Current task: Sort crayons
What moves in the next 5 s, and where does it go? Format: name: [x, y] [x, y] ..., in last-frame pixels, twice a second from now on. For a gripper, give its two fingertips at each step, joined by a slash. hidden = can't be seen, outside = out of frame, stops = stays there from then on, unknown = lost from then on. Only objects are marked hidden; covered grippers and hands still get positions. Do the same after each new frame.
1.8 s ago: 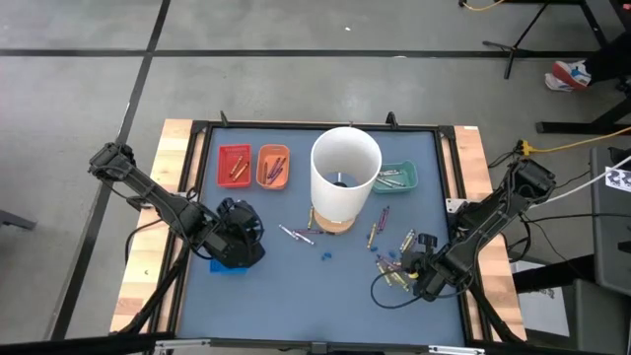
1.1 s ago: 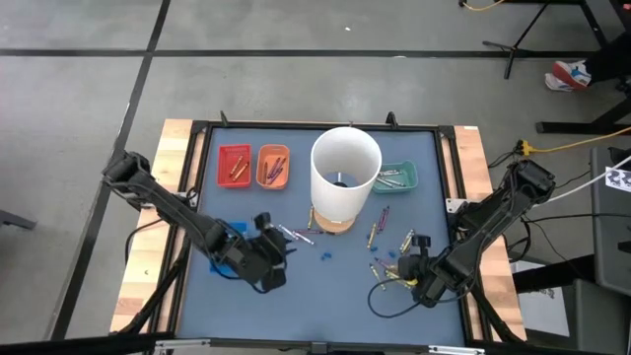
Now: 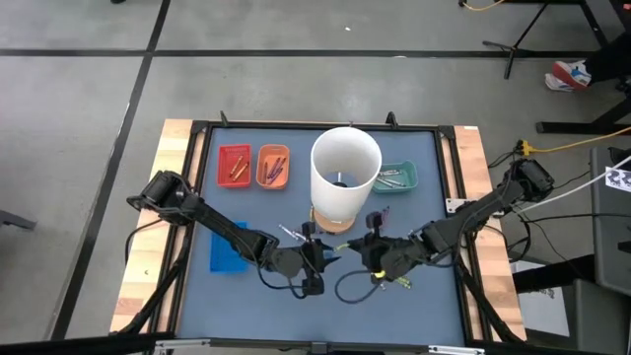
yellow crayon: [348, 245] [347, 248] [345, 252] [344, 254] [344, 254] [341, 252] [309, 237] hidden hidden hidden hidden
robot's left gripper: [340, 251]/[340, 257] [342, 251]/[343, 257] [343, 255]/[344, 261] [345, 254]/[345, 261] [345, 256]/[345, 257] [344, 254]/[344, 255] [309, 241]/[309, 242] [246, 181]/[246, 182] [231, 163]/[232, 163] [238, 157]/[239, 158] [237, 159]/[242, 163]
robot's right gripper: [349, 245]/[349, 244] [348, 254]/[347, 253] [347, 253]/[347, 252] [347, 253]/[347, 252] [347, 254]/[347, 253] [347, 256]/[346, 249] [359, 260]/[357, 249] [362, 264]/[362, 253] [365, 272]/[366, 262] [373, 288]/[375, 277] [374, 289]/[376, 279]

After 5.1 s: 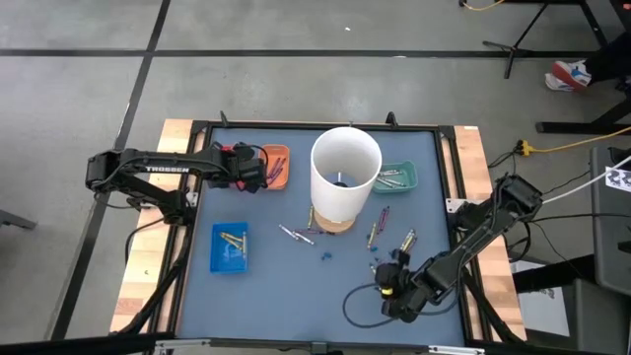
yellow crayon: [378, 276] [378, 276] [378, 275] [376, 277] [365, 276] [351, 275] [333, 269] [317, 259] [311, 253] stops
robot's left gripper: [237, 159]/[242, 163] [240, 160]/[245, 164] [240, 160]/[245, 164] [246, 166]/[251, 170] [266, 195]/[269, 200] [282, 233]/[283, 240] [292, 253]/[291, 260] [300, 255]/[298, 263] [301, 253]/[299, 262] [303, 247]/[302, 256] [307, 247]/[306, 255]
robot's right gripper: [375, 287]/[377, 277] [376, 280]/[380, 271] [376, 279]/[379, 270] [377, 275]/[378, 274] [376, 276]/[377, 275] [360, 281]/[360, 280] [329, 267]/[329, 266] [311, 259]/[311, 257] [305, 254]/[305, 252] [303, 249]/[303, 247] [304, 248]/[303, 246]

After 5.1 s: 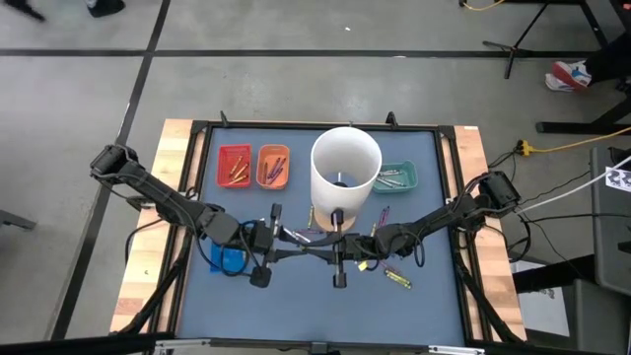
yellow crayon: [309, 249] [309, 250] [309, 250] [292, 248] hidden hidden hidden [235, 169] [232, 172] stops
robot's left gripper: [307, 248]/[306, 254] [307, 249]/[307, 250] [307, 249]/[307, 250] [291, 247]/[291, 247] [263, 196]/[264, 196] [253, 173]/[253, 173] [245, 157]/[245, 157] [237, 149]/[240, 150] stops
robot's right gripper: [303, 248]/[303, 246] [303, 249]/[303, 247] [303, 260]/[303, 251] [344, 288]/[343, 281] [352, 302]/[350, 294] [352, 301]/[350, 294] [352, 301]/[350, 294] [360, 300]/[358, 292] [375, 253]/[376, 245] [394, 218]/[399, 212] [390, 219]/[396, 215]

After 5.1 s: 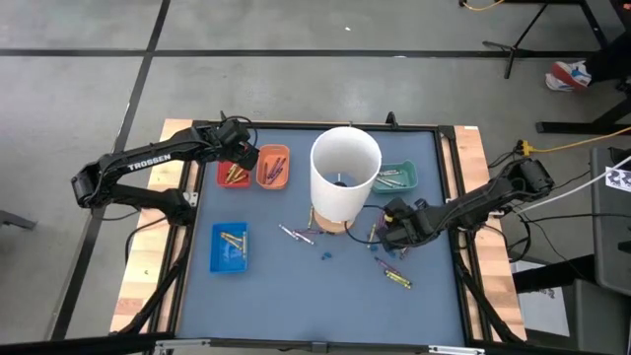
robot's left gripper: [236, 148]/[241, 151] [236, 148]/[241, 151] [236, 148]/[241, 151] [236, 148]/[241, 151] [236, 148]/[241, 151] [236, 148]/[241, 151] [236, 148]/[241, 151] [243, 153]/[248, 156] [259, 181]/[262, 186] [273, 230]/[273, 236] [291, 256]/[290, 263]
robot's right gripper: [390, 219]/[396, 215] [384, 217]/[390, 213] [381, 217]/[387, 214] [381, 218]/[387, 214] [384, 222]/[390, 218] [387, 225]/[393, 221] [390, 227]/[391, 225] [390, 228]/[391, 228] [373, 242]/[373, 241] [349, 256]/[350, 256] [329, 260]/[329, 259]

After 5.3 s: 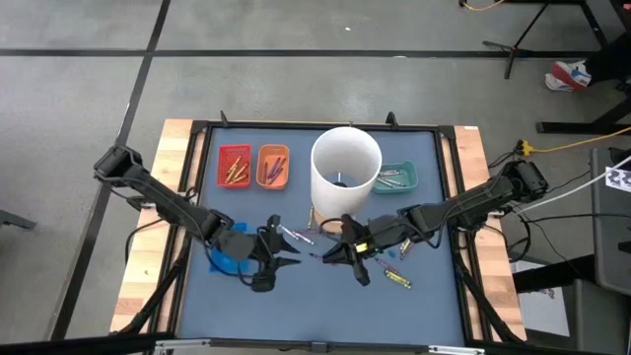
purple crayon: [320, 257] [319, 251] [318, 247] [318, 246] [317, 246] [317, 246] [317, 247] [314, 249] [310, 252] [307, 232] hidden
robot's left gripper: [301, 255]/[301, 262] [309, 249]/[309, 257] [312, 246]/[311, 254] [313, 244]/[312, 252] [314, 240]/[313, 248] [314, 240]/[313, 248] [314, 243]/[314, 244] [314, 244]/[314, 244] [309, 251]/[309, 252] [305, 233]/[305, 234] [293, 191]/[294, 191]
robot's right gripper: [323, 260]/[323, 259] [318, 251]/[318, 250] [316, 246]/[316, 245] [316, 246]/[316, 245] [316, 246]/[316, 245] [316, 246]/[316, 245] [316, 246]/[316, 245] [317, 252]/[316, 249] [331, 258]/[330, 249] [346, 265]/[346, 256] [360, 277]/[359, 268]

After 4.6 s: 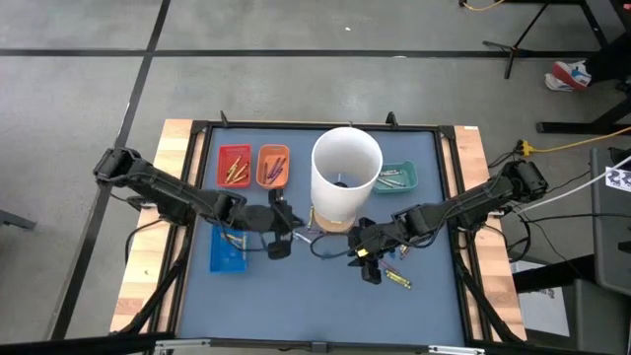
robot's left gripper: [305, 223]/[305, 224] [293, 184]/[293, 185] [284, 159]/[284, 160] [271, 156]/[273, 158] [270, 156]/[274, 160] [271, 157]/[275, 161] [271, 157]/[275, 161] [271, 157]/[275, 161] [271, 157]/[275, 161] [273, 159]/[277, 163] [283, 185]/[286, 189]
robot's right gripper: [349, 265]/[349, 256] [361, 280]/[361, 271] [367, 286]/[366, 276] [374, 276]/[375, 267] [375, 274]/[377, 266] [378, 266]/[380, 257] [379, 265]/[382, 257] [377, 267]/[380, 259] [377, 264]/[378, 261] [375, 263]/[375, 262] [364, 271]/[364, 270]

